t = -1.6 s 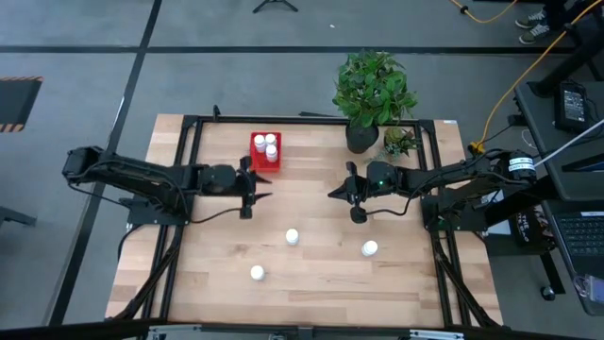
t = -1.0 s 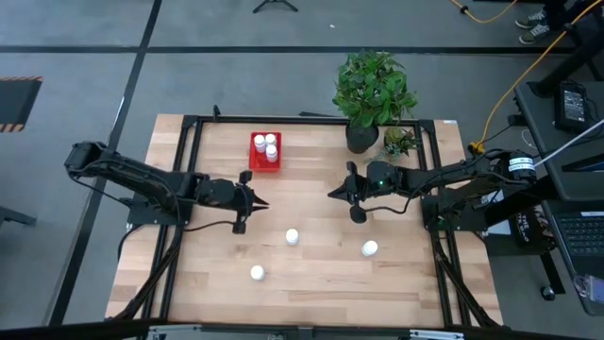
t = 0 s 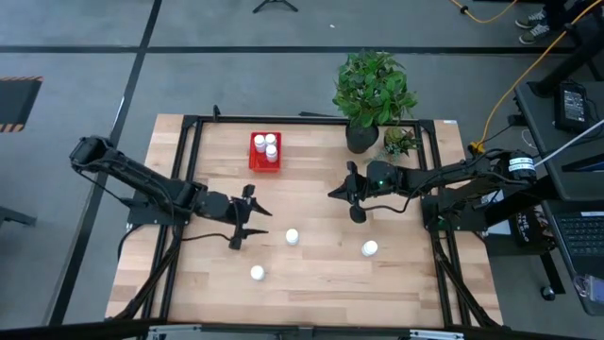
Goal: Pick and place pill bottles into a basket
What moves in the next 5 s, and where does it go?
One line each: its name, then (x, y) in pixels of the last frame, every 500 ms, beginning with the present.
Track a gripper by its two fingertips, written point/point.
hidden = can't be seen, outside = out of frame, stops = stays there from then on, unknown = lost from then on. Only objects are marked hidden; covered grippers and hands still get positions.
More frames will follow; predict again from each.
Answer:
robot's left gripper: (272, 216)/(269, 231) (267, 224)/(264, 240) (261, 242)/(261, 260) (263, 259)/(264, 276) (260, 264)/(262, 281) (256, 262)/(259, 278) (256, 263)/(259, 279) (256, 262)/(259, 278) (257, 265)/(259, 276) (257, 265)/(258, 275) (255, 255)/(256, 266)

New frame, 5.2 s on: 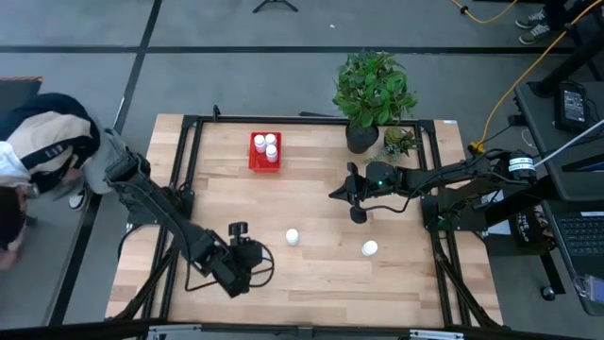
white pill bottle: hidden hidden (255, 203) (258, 172) (258, 158) (258, 149) stops
robot's left gripper: (256, 251)/(257, 262) (262, 223)/(262, 234) (259, 196)/(259, 206) (255, 165)/(257, 173) (254, 150)/(257, 159) (255, 144)/(258, 152) stops

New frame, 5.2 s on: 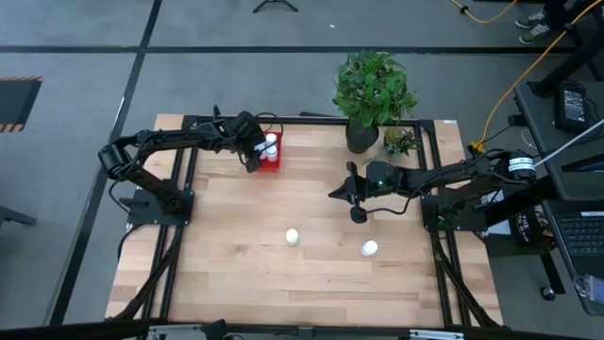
robot's left gripper: (258, 145)/(261, 154) (258, 145)/(262, 154) (259, 142)/(263, 151) (262, 139)/(265, 148) (266, 153)/(267, 162) (261, 190)/(261, 190) (261, 203)/(261, 203) (262, 207)/(262, 207) stops
robot's right gripper: (329, 197)/(329, 196) (329, 197)/(329, 196) (329, 197)/(329, 196) (329, 197)/(329, 196) (329, 197)/(329, 196) (336, 200)/(336, 200) (348, 212)/(347, 211) (363, 238)/(363, 238) (381, 256)/(381, 256) (388, 257)/(388, 256) (389, 265)/(389, 265)

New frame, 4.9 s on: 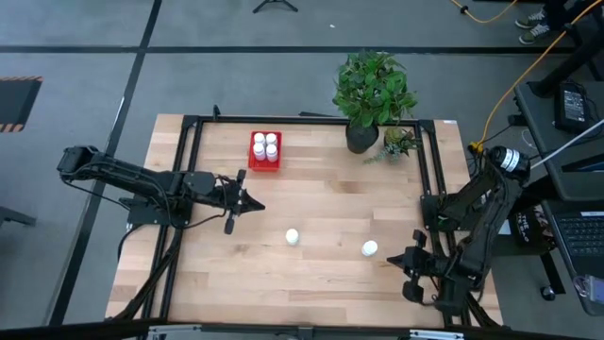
robot's right gripper: (388, 261)/(388, 261) (386, 271)/(387, 269) (384, 278)/(387, 265) (376, 273)/(382, 256) (372, 267)/(379, 253) (370, 266)/(378, 252) (369, 263)/(378, 250) (367, 260)/(376, 247) (366, 258)/(375, 245) stops

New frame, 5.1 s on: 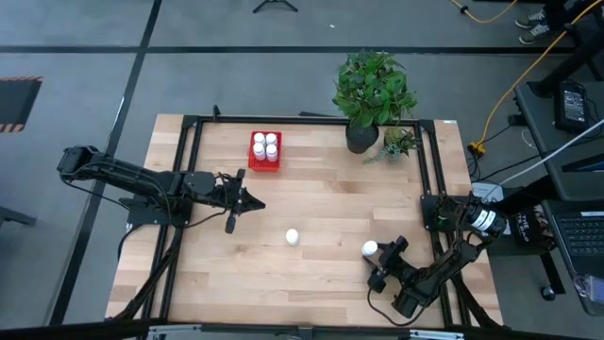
white pill bottle: (369, 248) (369, 248) (369, 248) (369, 248) (369, 248) (369, 248) (372, 248) (363, 240) (351, 230) (340, 214) (334, 199)
robot's left gripper: (266, 205)/(266, 206) (266, 205)/(266, 206) (266, 205)/(266, 206) (266, 205)/(266, 207) (266, 205)/(265, 207) (266, 205)/(265, 207) (266, 205)/(265, 207) (266, 205)/(265, 207) (266, 205)/(265, 207) (266, 198)/(266, 200) (266, 192)/(267, 197)
robot's right gripper: (365, 253)/(374, 240) (365, 253)/(375, 241) (365, 254)/(375, 241) (362, 253)/(372, 241) (361, 251)/(371, 239) (363, 249)/(370, 241) (366, 251)/(373, 242) (360, 249)/(365, 240) (344, 246)/(345, 235) (332, 225)/(331, 213) (327, 208)/(326, 197)

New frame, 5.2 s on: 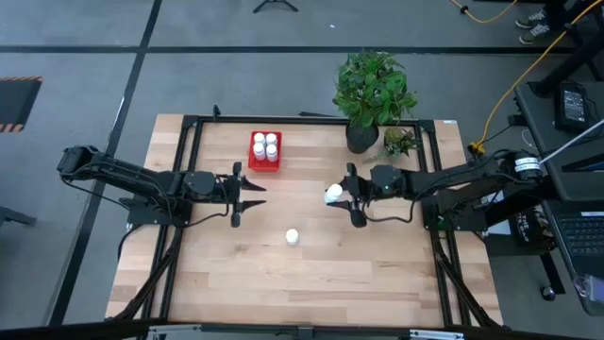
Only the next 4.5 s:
white pill bottle: (333, 194) (333, 190) (328, 190) (316, 193) (316, 193) (316, 193) (314, 191) stops
robot's left gripper: (267, 191)/(267, 200) (266, 188)/(266, 205) (277, 186)/(278, 204) (289, 176)/(292, 193) (299, 174)/(302, 190) (311, 179)/(312, 195) stops
robot's right gripper: (327, 203)/(326, 193) (327, 199)/(326, 188) (322, 200)/(321, 189) (312, 202)/(311, 192) (312, 202)/(311, 192) (312, 202)/(311, 191) (311, 201)/(309, 190) (307, 201)/(305, 190) stops

